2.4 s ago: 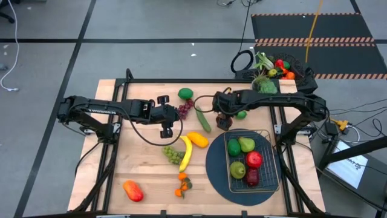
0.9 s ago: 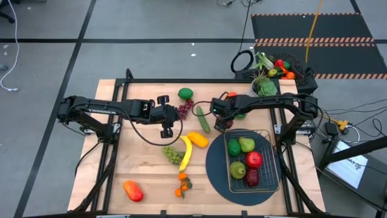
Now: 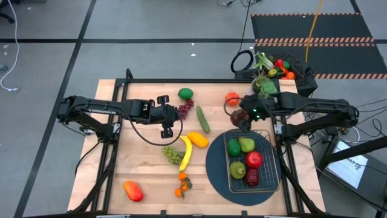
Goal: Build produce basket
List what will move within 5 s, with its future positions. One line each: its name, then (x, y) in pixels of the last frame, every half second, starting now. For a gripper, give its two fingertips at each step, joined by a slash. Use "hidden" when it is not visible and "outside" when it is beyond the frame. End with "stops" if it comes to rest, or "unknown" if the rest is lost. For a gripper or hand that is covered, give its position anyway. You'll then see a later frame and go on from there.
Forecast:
dark red pomegranate: (239, 118) (250, 131) (257, 144) (254, 142) (250, 141) (250, 142) (250, 143) (250, 144) (251, 145) (257, 147) (259, 148)
dark green avocado: (234, 147) (234, 147) (234, 147) (232, 150) (229, 153) (229, 153) (229, 153) (229, 153) (231, 153) (235, 151) (236, 149)
robot's left gripper: (176, 114)/(177, 119) (176, 115)/(177, 120) (176, 123)/(177, 128) (176, 126)/(176, 132) (175, 130)/(175, 136) (180, 130)/(180, 135) stops
robot's right gripper: (235, 122)/(242, 112) (247, 135)/(254, 125) (253, 144)/(261, 136) (248, 145)/(256, 135) (242, 140)/(248, 129) (233, 142)/(234, 127) (229, 151)/(230, 138) (210, 154)/(209, 147) (212, 148)/(211, 146) (216, 143)/(216, 140) (215, 138)/(215, 136)

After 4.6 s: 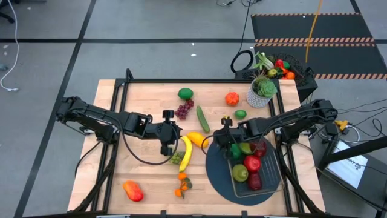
robot's left gripper: (182, 130)/(182, 135) (182, 130)/(182, 135) (183, 130)/(182, 135) (183, 128)/(182, 134) (183, 127)/(183, 132) (183, 127)/(183, 132) (188, 128)/(188, 134) (195, 127)/(193, 140) (196, 129)/(194, 140) stops
robot's right gripper: (216, 142)/(216, 140) (217, 138)/(217, 136) (235, 152)/(235, 149) (228, 157)/(229, 155) (226, 153)/(226, 151) (231, 152)/(232, 151) (238, 144)/(238, 142) (237, 135)/(237, 133) stops

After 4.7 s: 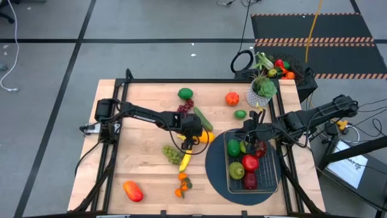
yellow mango: (203, 137) (205, 136) (206, 136) (206, 132) (206, 132) (205, 134) (205, 132) (210, 133) (219, 136) (228, 142) (242, 149)
robot's left gripper: (198, 130)/(196, 140) (198, 131)/(197, 140) (200, 132)/(199, 139) (199, 127)/(198, 135) (198, 129)/(196, 138) (199, 129)/(197, 137) (199, 128)/(198, 137) (198, 123)/(198, 136) (197, 122)/(196, 136) (191, 122)/(191, 135) (182, 124)/(183, 137)
robot's right gripper: (235, 135)/(235, 133) (235, 135)/(235, 133) (235, 135)/(235, 133) (227, 136)/(227, 133) (208, 137)/(211, 125) (207, 141)/(210, 125) (208, 138)/(210, 127) (213, 139)/(215, 128) (222, 142)/(224, 132) (230, 146)/(234, 137) (244, 155)/(247, 147)

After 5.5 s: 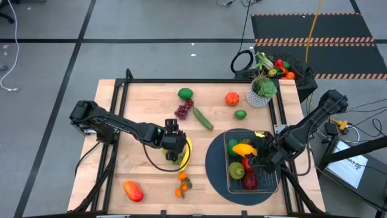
yellow mango: (245, 150) (239, 158) stops
red-orange mango: (133, 191) (133, 191) (133, 191) (133, 191) (133, 191) (133, 191) (136, 189) (146, 182) (167, 169) (186, 148) (193, 126)
robot's left gripper: (181, 131)/(181, 144) (179, 132)/(179, 145) (166, 141)/(167, 154) (149, 169)/(146, 183) (136, 184)/(130, 199) (135, 185)/(128, 198) (133, 181)/(126, 193) (140, 175)/(136, 184) (165, 163)/(161, 173) (184, 137)/(182, 147) (185, 116)/(189, 127)
robot's right gripper: (245, 155)/(251, 147) (244, 158)/(250, 147) (239, 154)/(243, 141) (235, 157)/(236, 143) (233, 160)/(234, 146) (233, 160)/(234, 146) (233, 160)/(234, 146) (231, 158)/(232, 144) (223, 153)/(224, 137) (219, 141)/(221, 124) (217, 132)/(221, 115)

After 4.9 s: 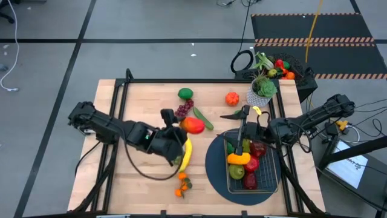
red-orange mango: (192, 125) (196, 126) (199, 127) (204, 129) (211, 134) (216, 135) (221, 137) (228, 145) (238, 142) (242, 139) (242, 138)
robot's left gripper: (186, 118)/(188, 130) (189, 116)/(193, 127) (191, 116)/(194, 128) (200, 124)/(202, 137) (206, 125)/(208, 139) (213, 128)/(214, 141) (211, 125)/(213, 145) (199, 117)/(203, 134) (196, 126)/(199, 140) (196, 123)/(199, 136) (196, 124)/(200, 136)
robot's right gripper: (217, 134)/(220, 117) (218, 129)/(222, 114) (217, 136)/(219, 119) (219, 137)/(222, 121) (220, 141)/(222, 124) (216, 145)/(217, 127) (218, 145)/(219, 130) (226, 153)/(227, 139) (238, 148)/(239, 134) (240, 147)/(241, 132) (239, 147)/(241, 132)

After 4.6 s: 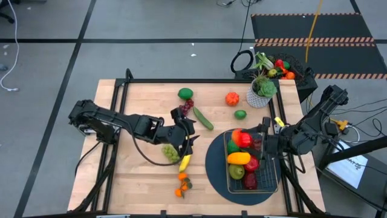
red-orange mango: (242, 138) (242, 138) (241, 140) (243, 153) (247, 167) (255, 171) (257, 171) (259, 173) stops
robot's left gripper: (196, 122)/(199, 135) (197, 125)/(201, 137) (199, 128)/(201, 140) (188, 125)/(190, 135) (182, 120)/(183, 128) (181, 121)/(183, 129) (181, 121)/(183, 129) (182, 122)/(184, 130) (188, 130)/(187, 142) (188, 137)/(185, 146) (186, 126)/(184, 134)
robot's right gripper: (239, 147)/(241, 132) (240, 147)/(241, 132) (240, 146)/(241, 132) (241, 151)/(240, 139) (243, 169)/(243, 159) (250, 169)/(254, 161) (253, 173)/(257, 163) (250, 170)/(253, 159) (242, 154)/(245, 139) (234, 154)/(237, 139) (232, 153)/(234, 137)

